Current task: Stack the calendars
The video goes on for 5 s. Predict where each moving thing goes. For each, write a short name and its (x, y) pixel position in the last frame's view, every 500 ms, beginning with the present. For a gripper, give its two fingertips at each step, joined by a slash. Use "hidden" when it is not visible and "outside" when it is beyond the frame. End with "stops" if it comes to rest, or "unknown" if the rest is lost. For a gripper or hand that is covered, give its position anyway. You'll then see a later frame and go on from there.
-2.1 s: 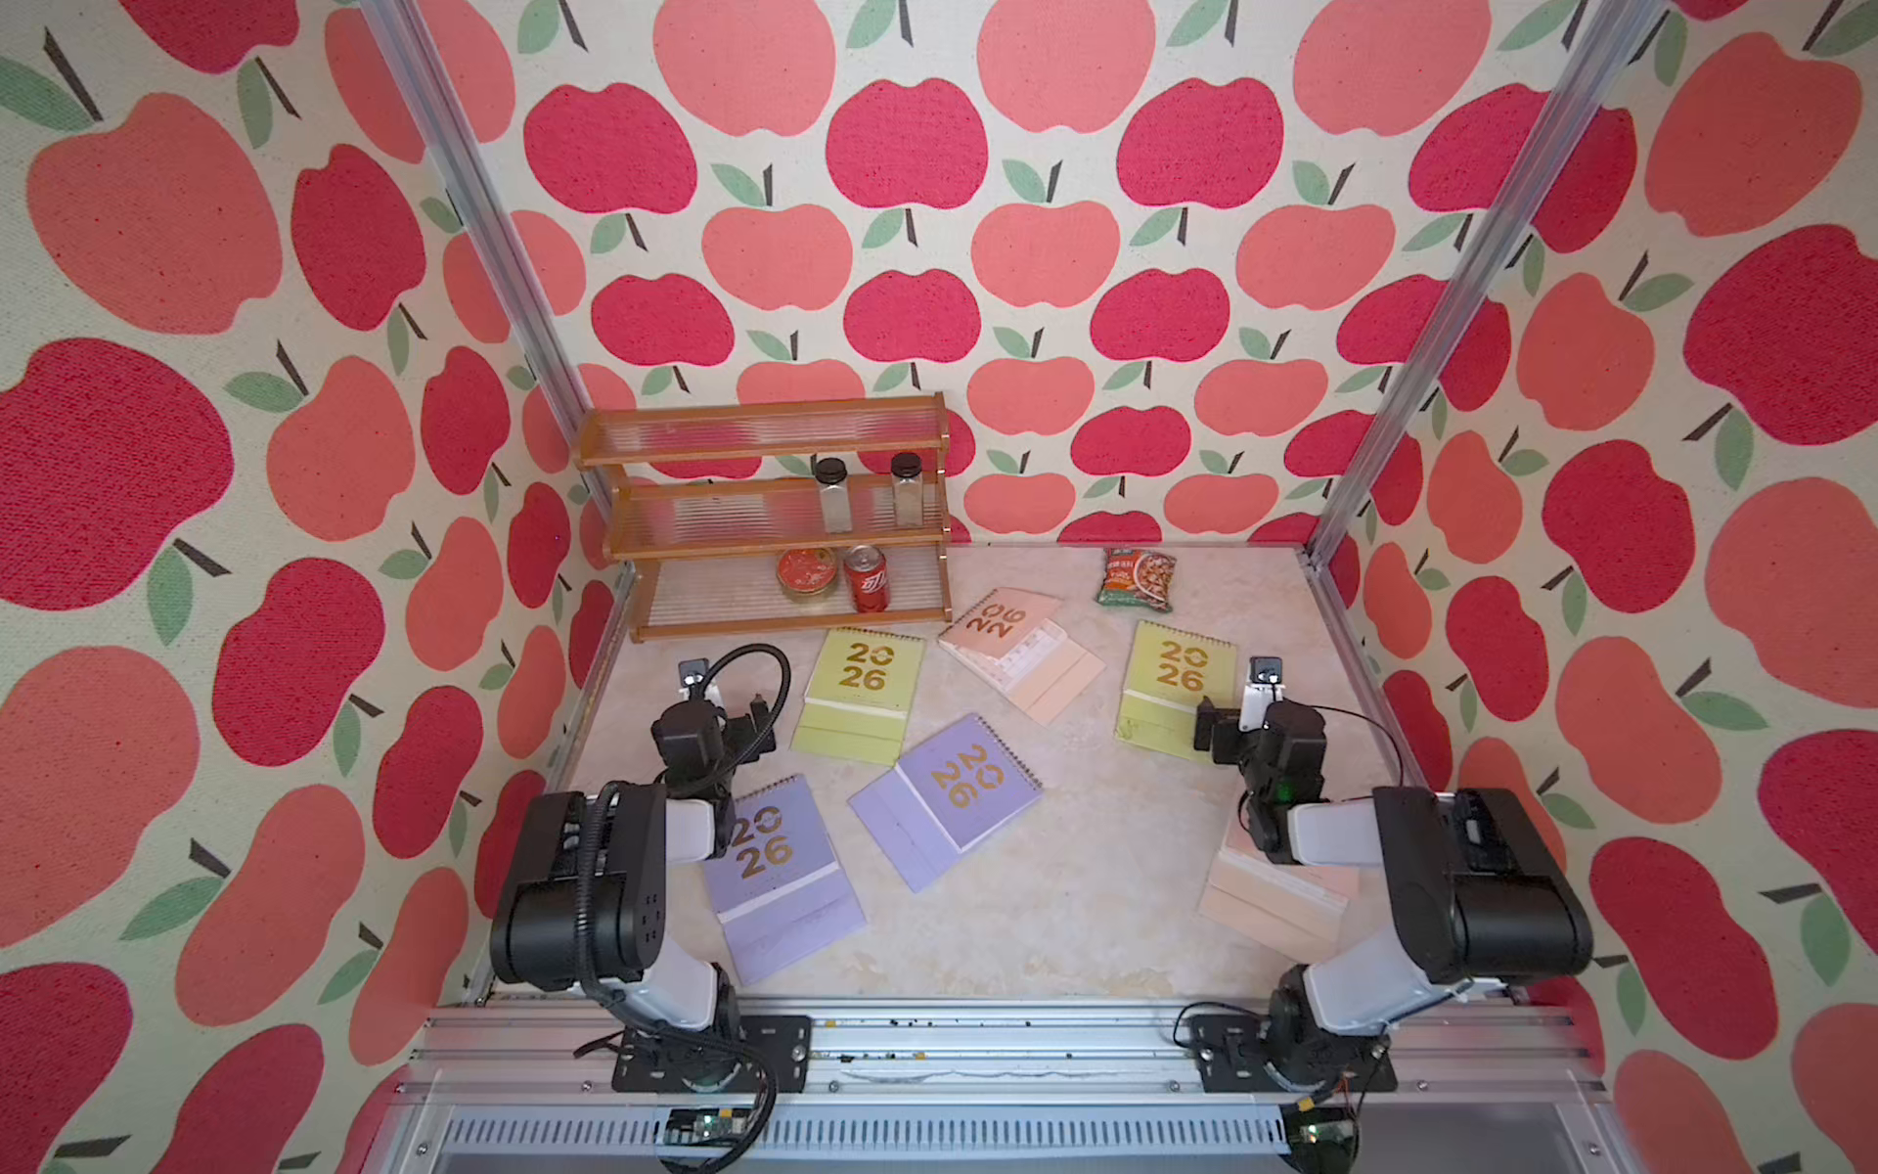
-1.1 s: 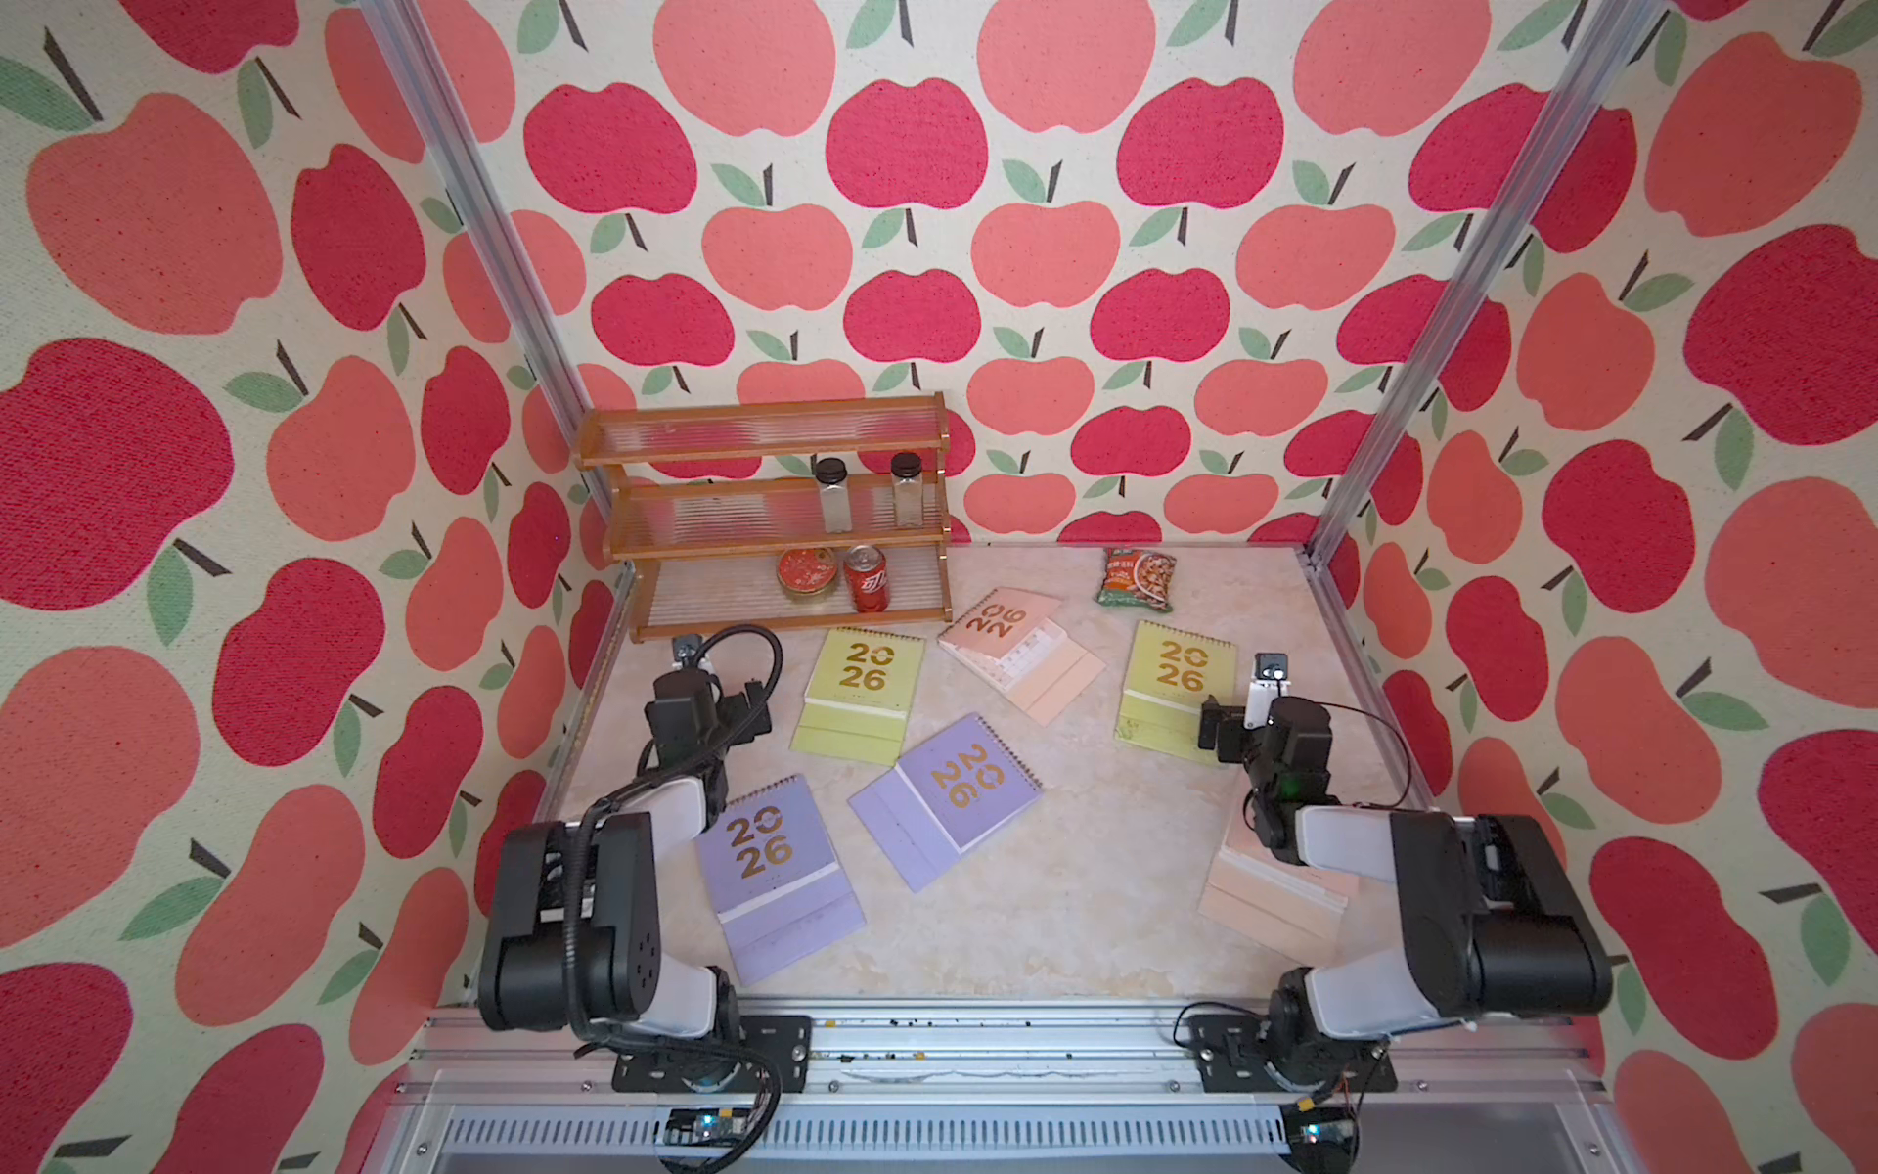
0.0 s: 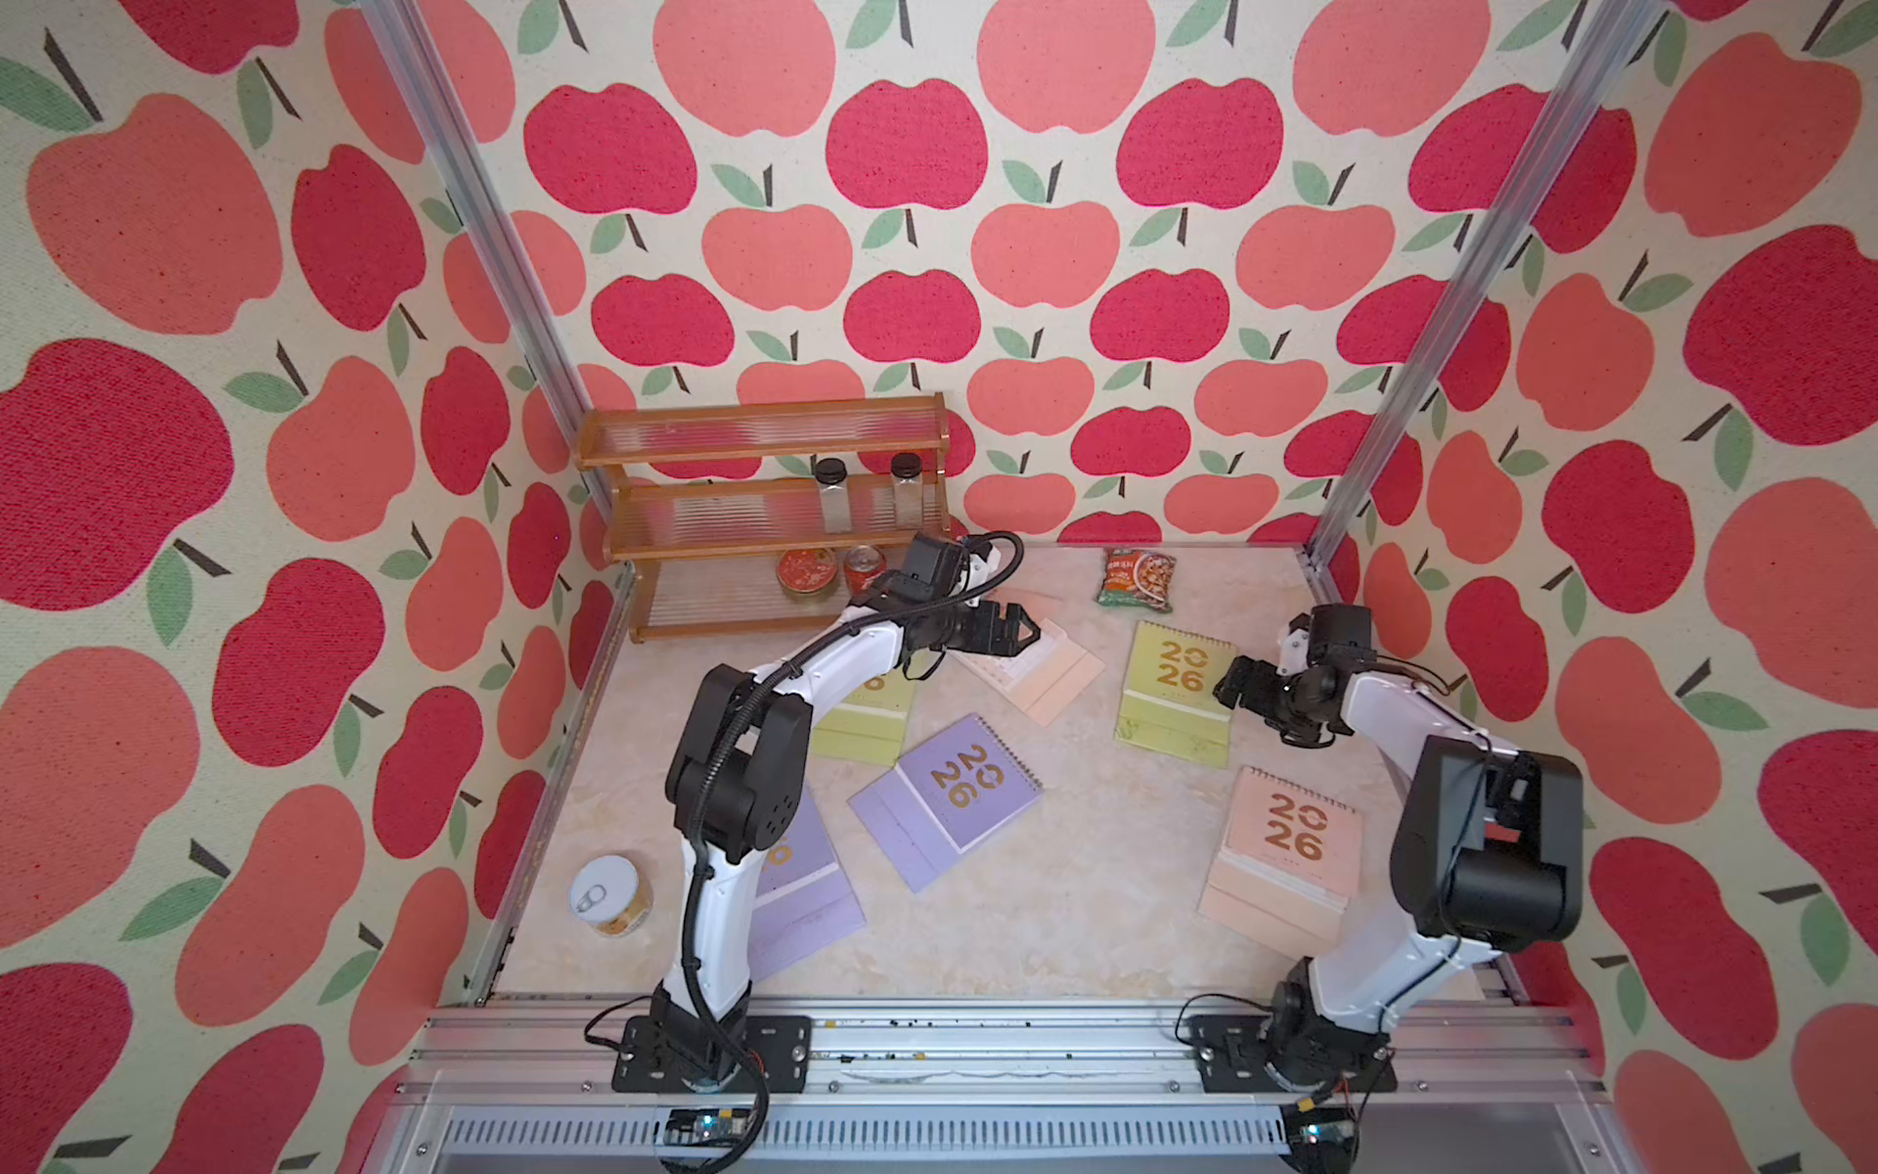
yellow-green 2026 calendar: (1177, 693) (1177, 693) (1177, 693) (1177, 693) (1168, 694) (1152, 697) (1136, 716) (1136, 716) (1136, 717) (1133, 720) (1101, 694)
robot's left gripper: (985, 629)/(1037, 634) (1066, 649)/(1118, 657) (1075, 671)/(1125, 675) (1093, 686)/(1140, 688) (1105, 693)/(1151, 692) (1096, 705)/(1141, 703) (1080, 725)/(1127, 723) (1077, 696)/(1126, 693) (1088, 702)/(1132, 700) (1089, 722)/(1120, 715) (1091, 704)/(1095, 703)
robot's right gripper: (1217, 690)/(1271, 716) (1209, 696)/(1259, 723) (1205, 692)/(1252, 719) (1200, 679)/(1241, 705) (1174, 681)/(1211, 703) (1163, 691)/(1200, 712) (1154, 706)/(1192, 728) (1154, 706)/(1192, 728) (1153, 706)/(1191, 728) (1147, 706)/(1182, 727) (1136, 710)/(1167, 730)

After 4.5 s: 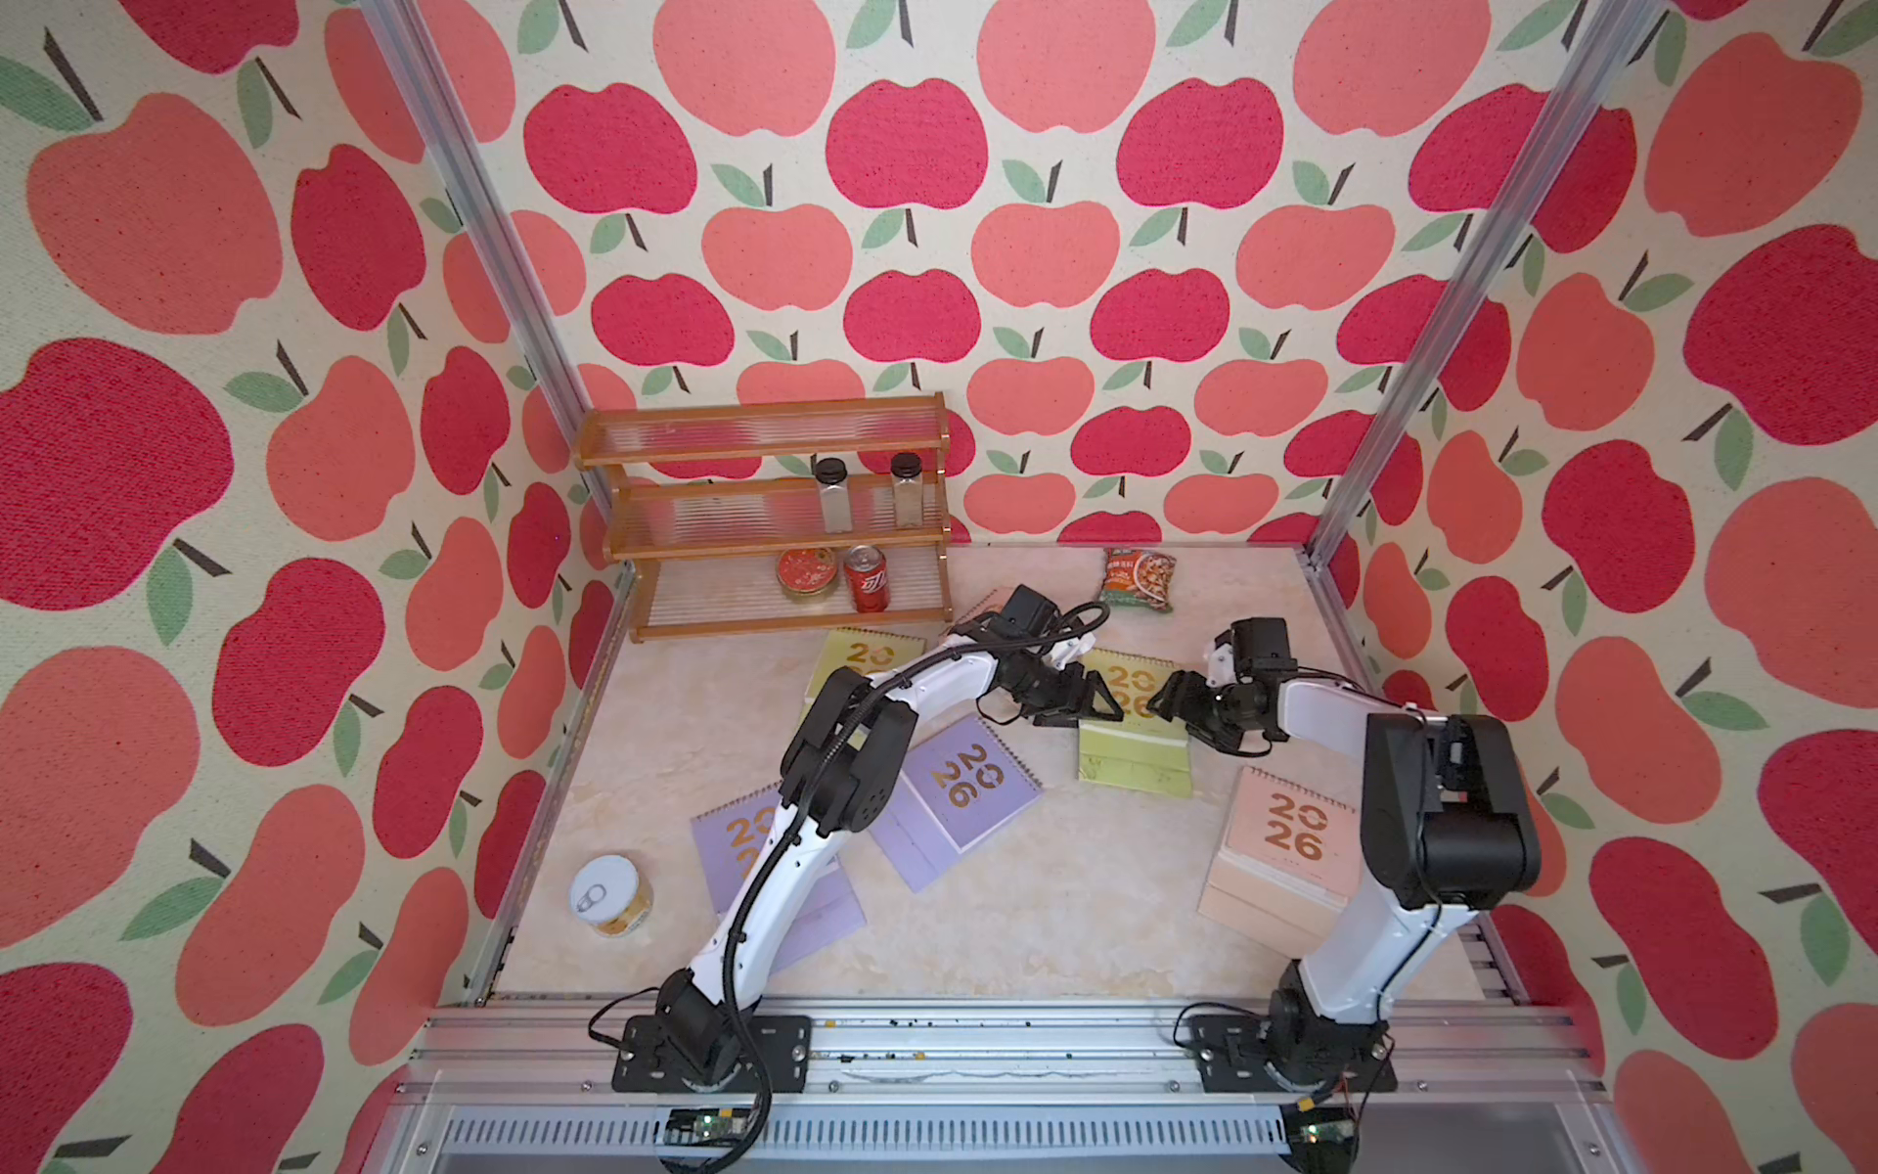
yellow-green 2026 calendar: (1136, 722) (1103, 696) (1071, 670) (1061, 672) (1059, 683) (1092, 755) (1105, 791) (1116, 824) (1119, 841) stops
robot's left gripper: (1089, 722)/(1121, 716) (1093, 702)/(1096, 702) (1031, 662)/(1034, 661) (1029, 693)/(1032, 692) (1021, 688)/(1023, 687) (933, 635)/(976, 639) (894, 632)/(949, 641) (892, 632)/(947, 642) (890, 642)/(945, 650) (888, 672)/(942, 671) (894, 707)/(945, 701)
robot's right gripper: (1149, 706)/(1184, 727) (1136, 708)/(1168, 728) (1137, 686)/(1164, 702) (1103, 680)/(1116, 688) (1089, 671)/(1090, 673) (1113, 731)/(1117, 733) (1135, 816)/(1140, 820) (1135, 815)/(1147, 822) (1149, 812)/(1183, 830) (1108, 777)/(1152, 793) (1021, 803)/(1064, 819)

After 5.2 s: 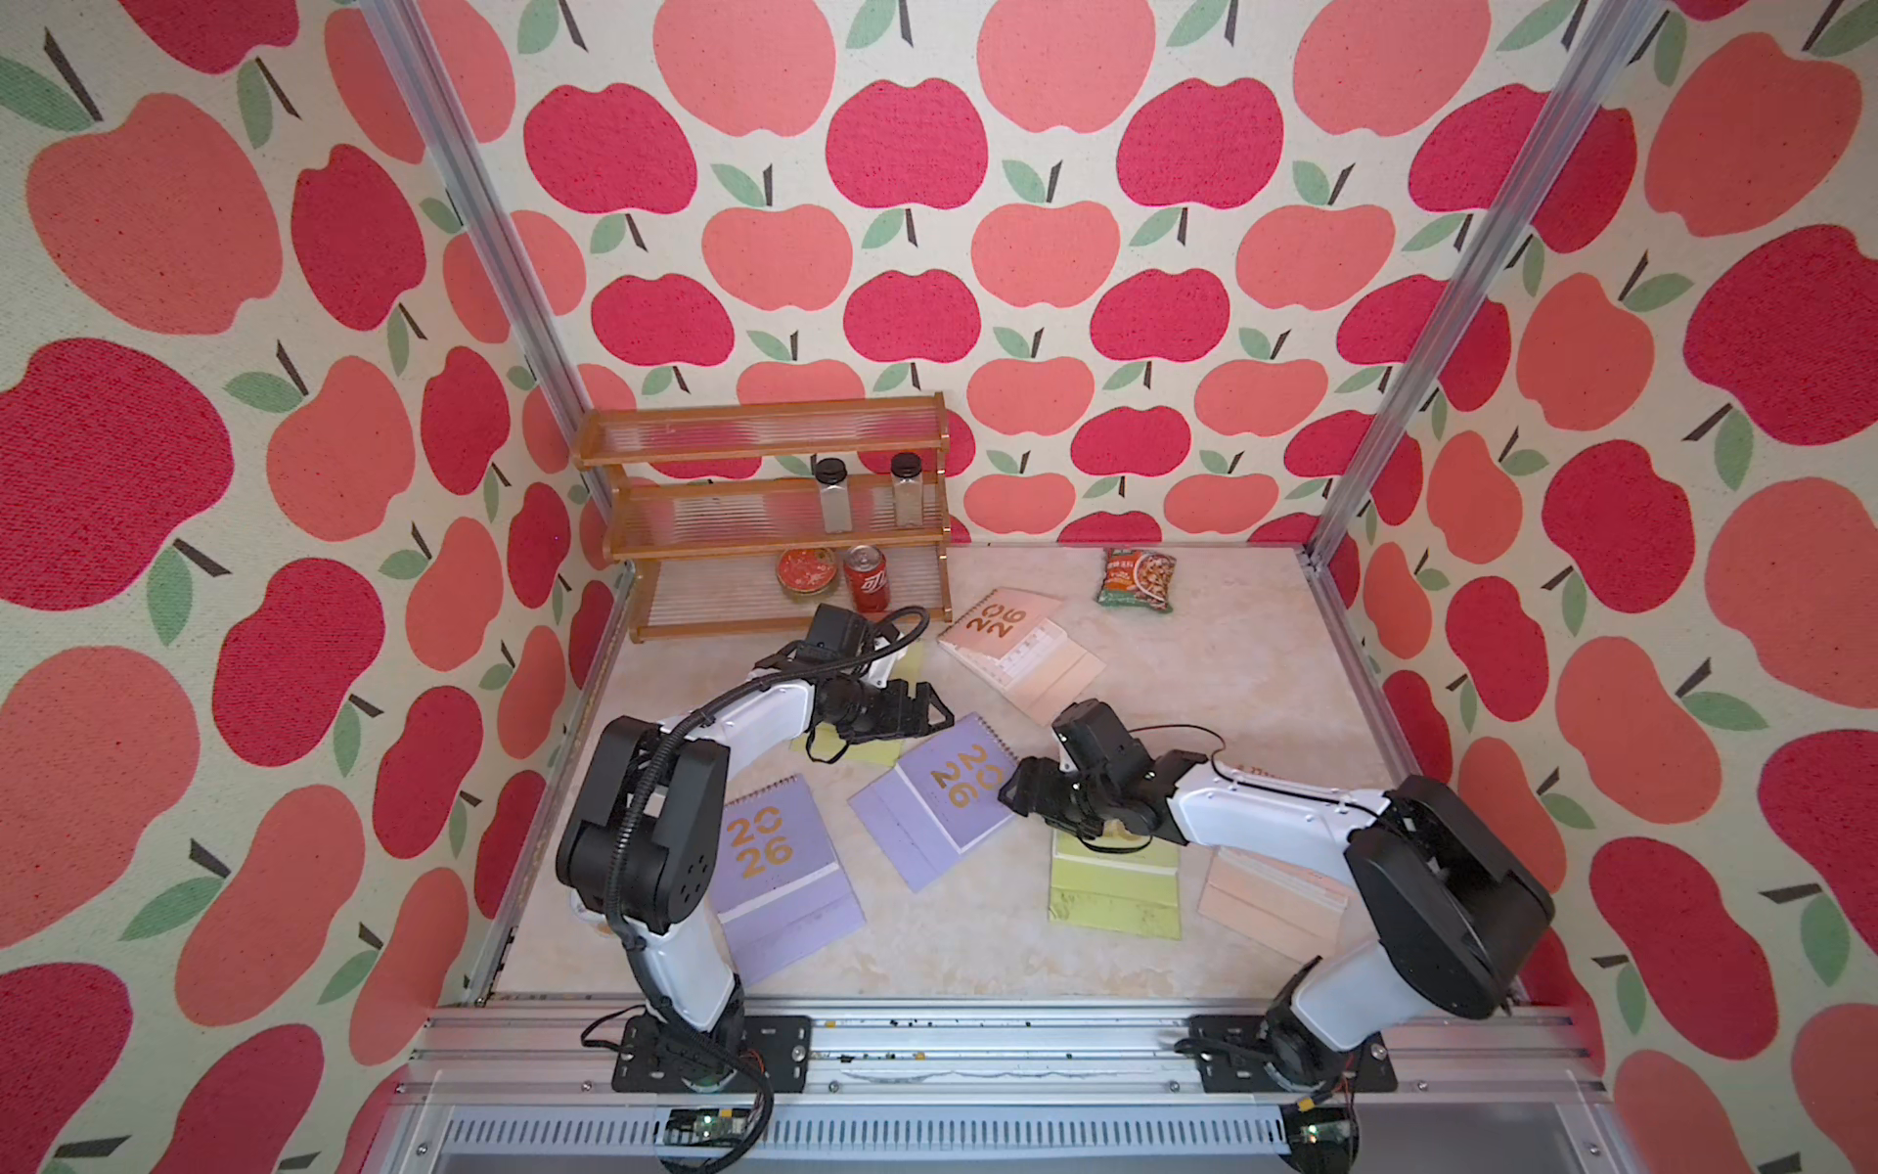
purple 2026 calendar: (945, 798) (936, 798) (932, 798) (932, 796) (940, 786) (941, 782) (939, 781) (953, 743) (973, 731) (1023, 745) (1098, 801)
robot's left gripper: (898, 728)/(949, 721) (890, 749)/(942, 741) (898, 750)/(947, 743) (893, 763)/(939, 755) (898, 743)/(937, 736) (918, 748)/(940, 744) (917, 748)/(923, 747) (924, 699)/(928, 699) (944, 702)/(947, 702) (934, 695)/(960, 696) (930, 658)/(974, 666)
robot's right gripper: (1001, 794)/(1042, 811) (982, 792)/(1022, 812) (967, 780)/(1006, 799) (969, 761)/(1006, 780) (967, 753)/(1001, 769) (957, 749)/(987, 762) (960, 744)/(991, 756) (1012, 707)/(1032, 713) (1004, 712)/(1012, 715) (1017, 719)/(1019, 719) (1128, 774)/(1133, 776)

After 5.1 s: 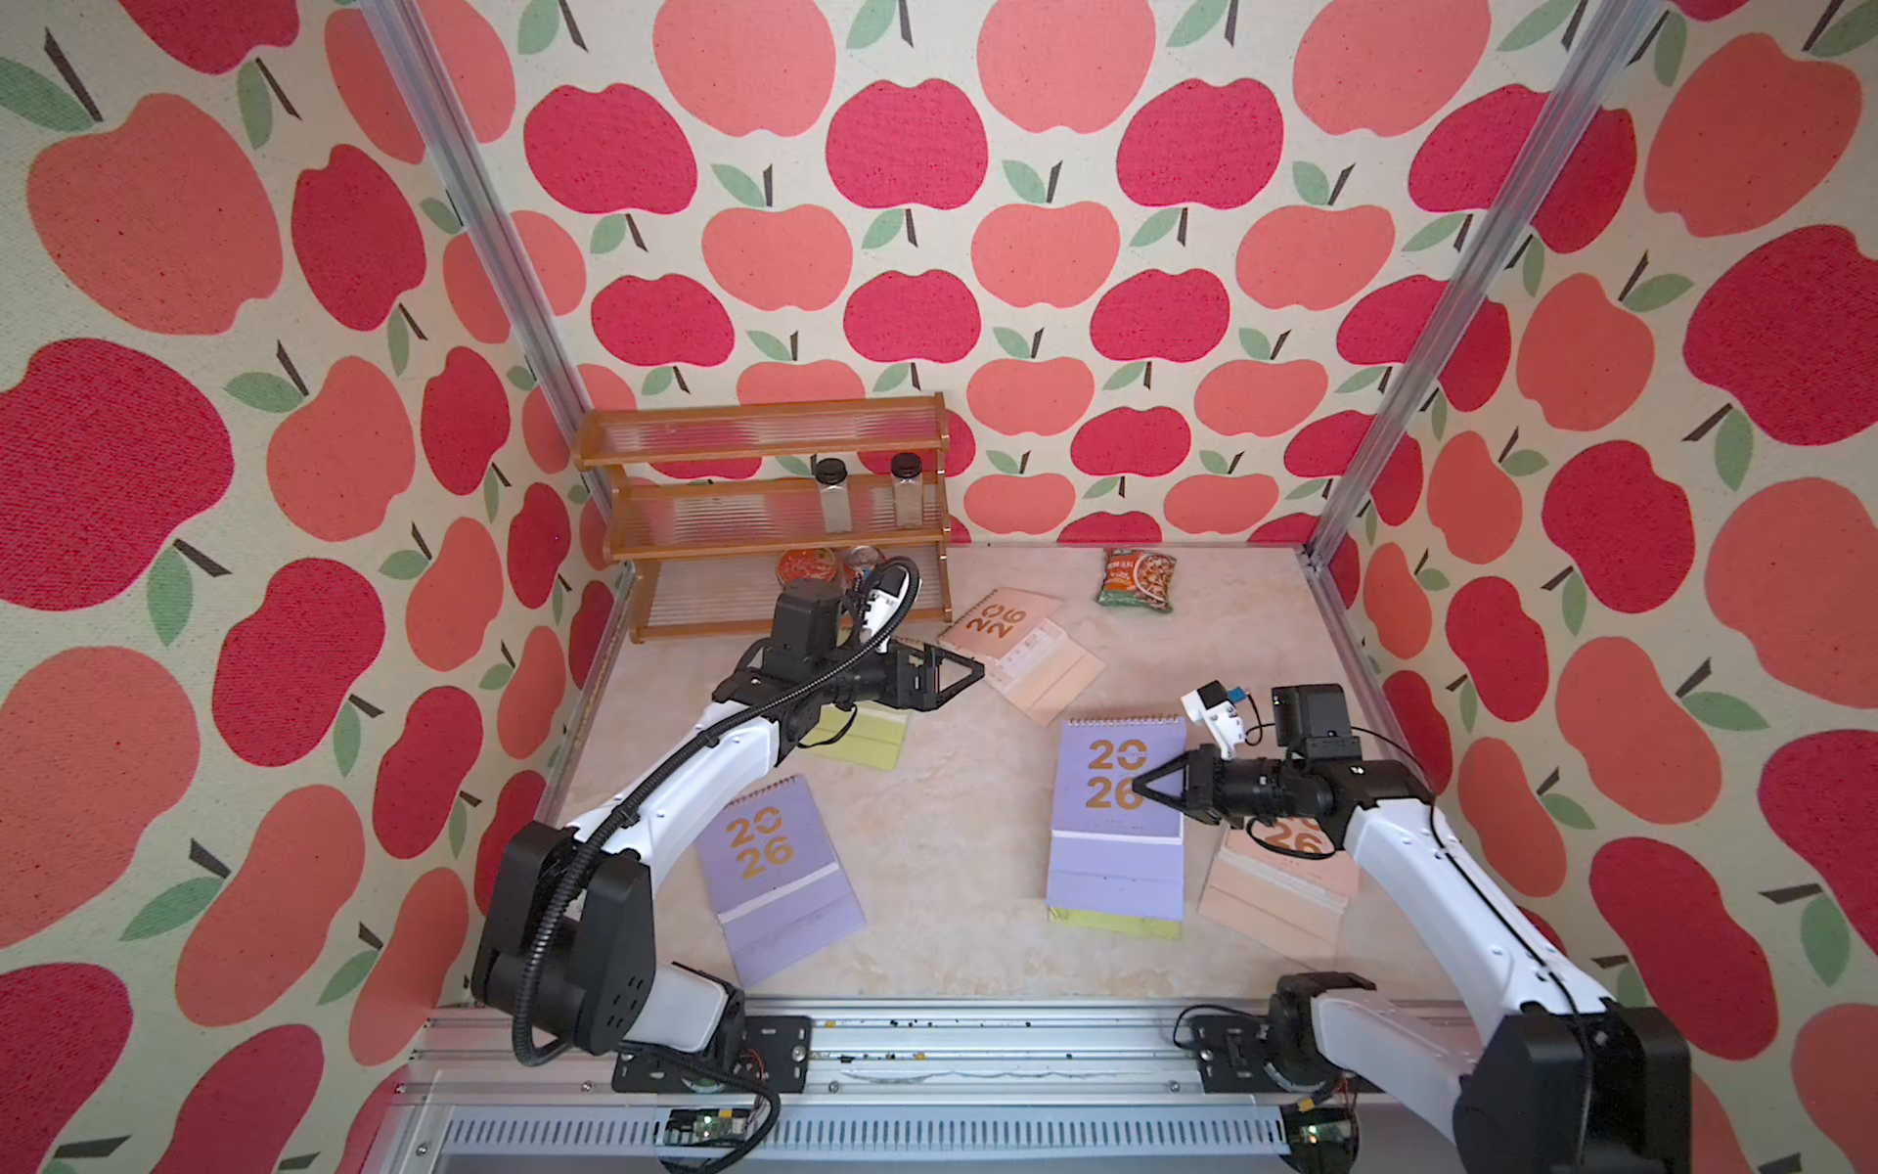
yellow-green 2026 calendar: (1115, 845) (1115, 845) (1115, 845) (1115, 845) (1115, 845) (1115, 845) (1114, 845) (1101, 842) (1060, 830) (1033, 828) (1033, 828)
purple 2026 calendar: (1118, 819) (1118, 834) (1118, 836) (1118, 836) (1120, 838) (1126, 845) (1120, 845) (1104, 842) (1063, 830) (1036, 828) (1036, 828)
robot's left gripper: (935, 661)/(978, 669) (939, 652)/(981, 664) (939, 658)/(979, 671) (939, 659)/(979, 672) (939, 659)/(979, 672) (938, 664)/(979, 676) (937, 669)/(978, 681) (935, 675)/(977, 686) (929, 703)/(977, 709) (924, 768)/(982, 768) (935, 772)/(993, 771)
robot's right gripper: (1135, 784)/(1139, 787) (1133, 806)/(1137, 810) (1136, 809)/(1140, 813) (1132, 807)/(1136, 811) (1136, 808)/(1147, 816) (1149, 814)/(1177, 827) (1150, 820)/(1182, 832) (1125, 813)/(1156, 822) (1081, 798)/(1112, 805) (1053, 795)/(1083, 801) (1050, 796)/(1081, 802)

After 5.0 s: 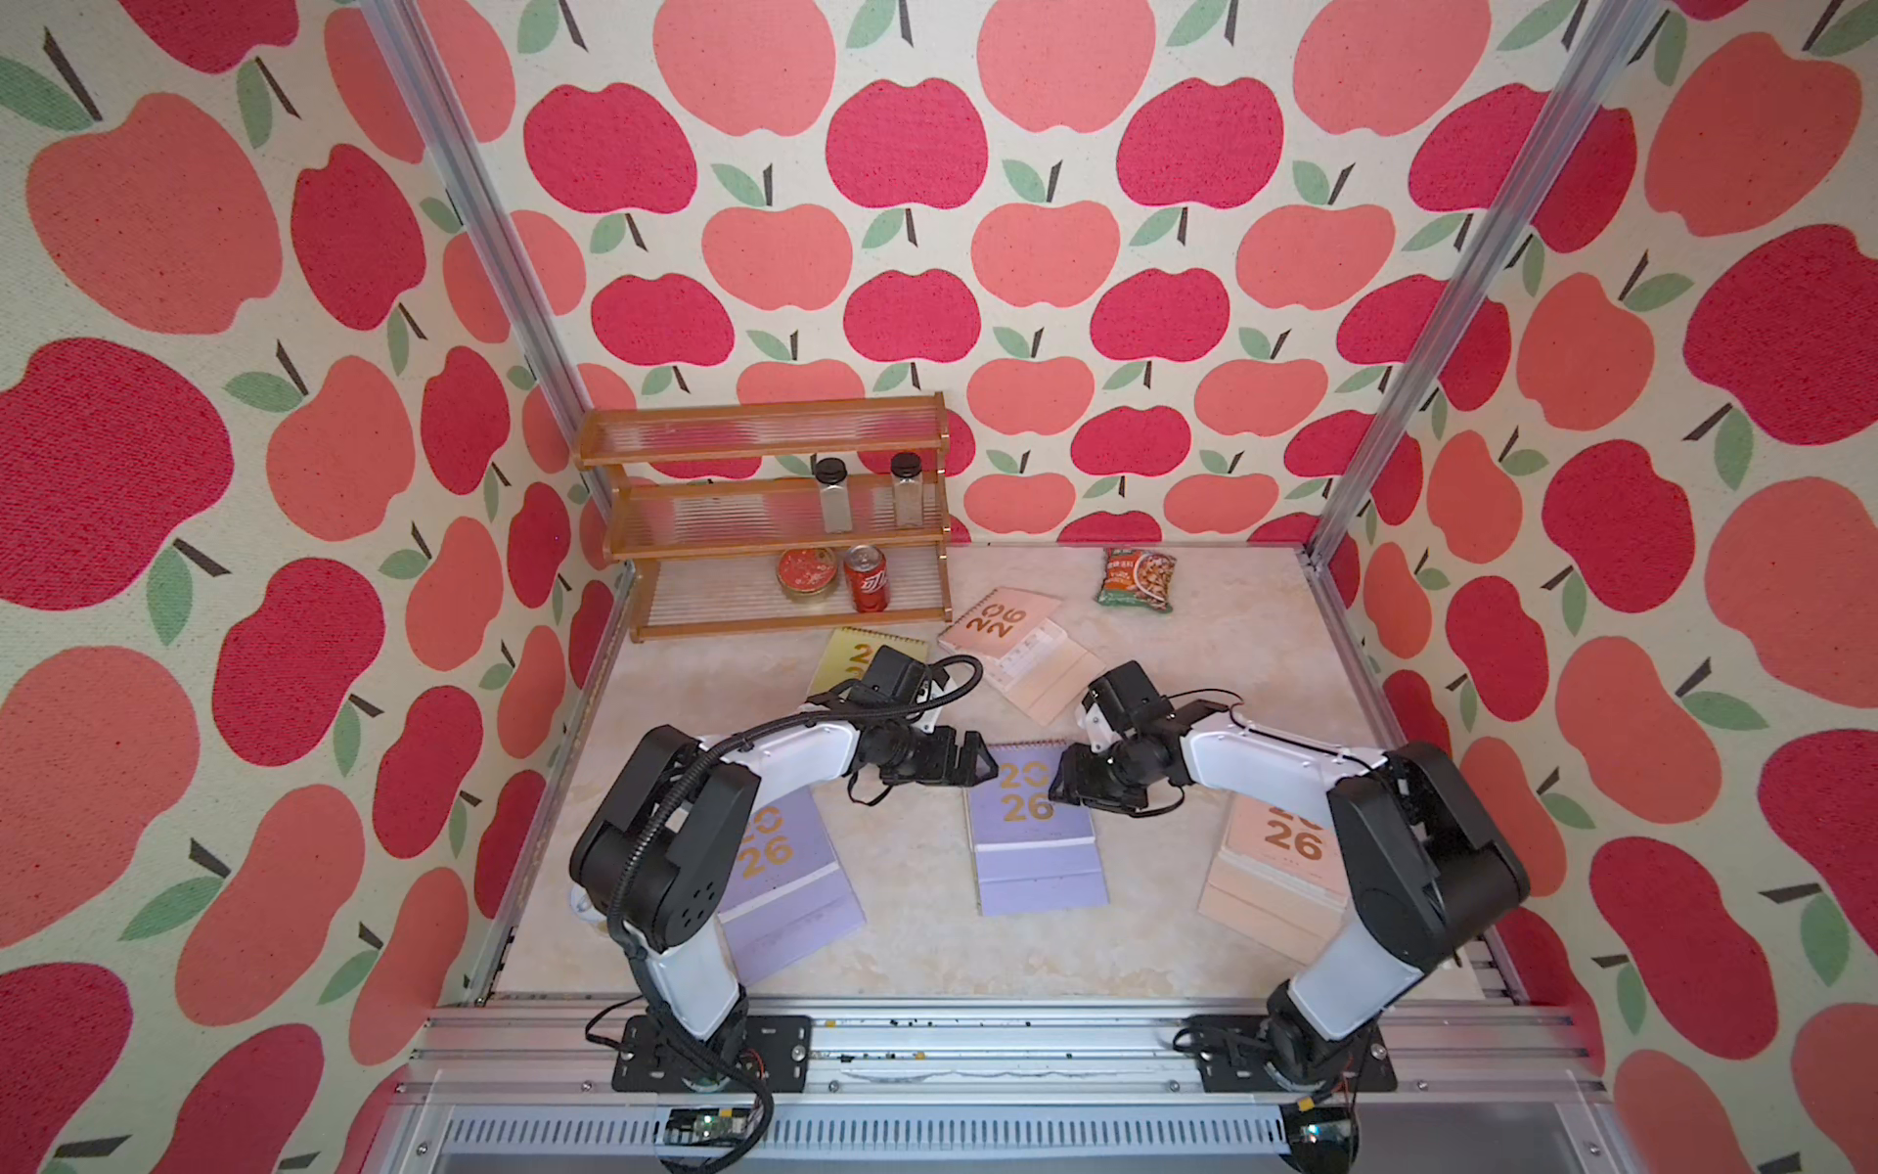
robot's left gripper: (935, 772)/(993, 772) (939, 771)/(996, 770) (948, 767)/(1004, 763) (953, 765)/(1008, 761) (956, 763)/(1011, 759) (954, 755)/(1010, 753) (951, 809)/(1011, 816) (947, 860)/(1011, 877) (961, 877)/(1027, 899) stops

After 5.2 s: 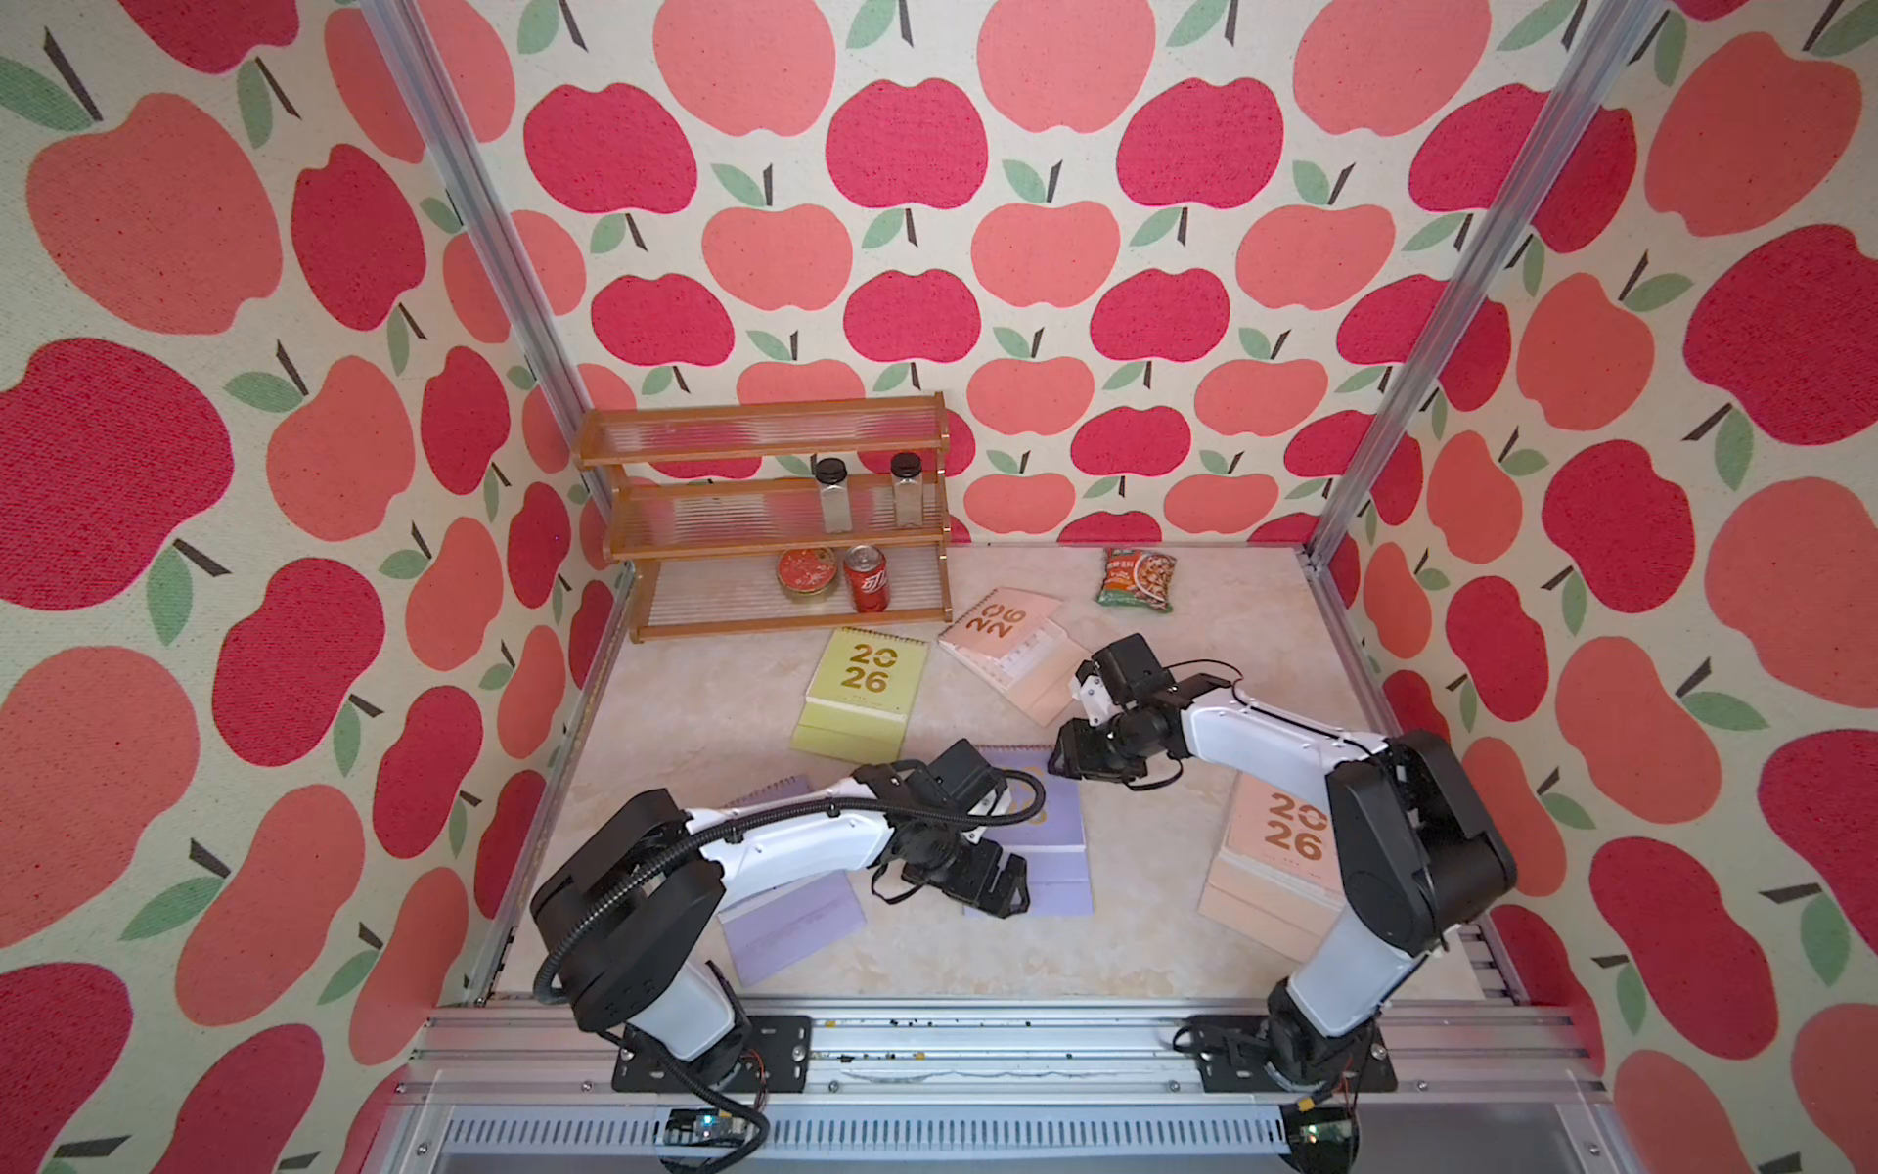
pink 2026 calendar: (1282, 863) (1282, 863) (1282, 863) (1282, 863) (1282, 863) (1275, 856) (1241, 825) (1224, 813) (1218, 809) (1207, 806) (1194, 801)
robot's left gripper: (956, 882)/(1023, 906) (965, 880)/(1031, 906) (956, 814)/(1022, 837) (1005, 649)/(1063, 671) (1033, 635)/(1084, 658) (1036, 637)/(1086, 659) (1064, 662)/(1113, 682) (1116, 701)/(1168, 720) (1143, 724)/(1197, 739) (1142, 759)/(1199, 771) (1148, 769)/(1204, 778)
robot's right gripper: (1050, 768)/(1079, 770) (1049, 767)/(1079, 770) (1077, 748)/(1124, 754) (1246, 773)/(1321, 818) (1330, 844)/(1390, 919) (1291, 836)/(1340, 908) (1247, 799)/(1293, 857) (1236, 793)/(1284, 848) (1247, 787)/(1293, 837) (1232, 774)/(1275, 816) (1222, 771)/(1262, 809)

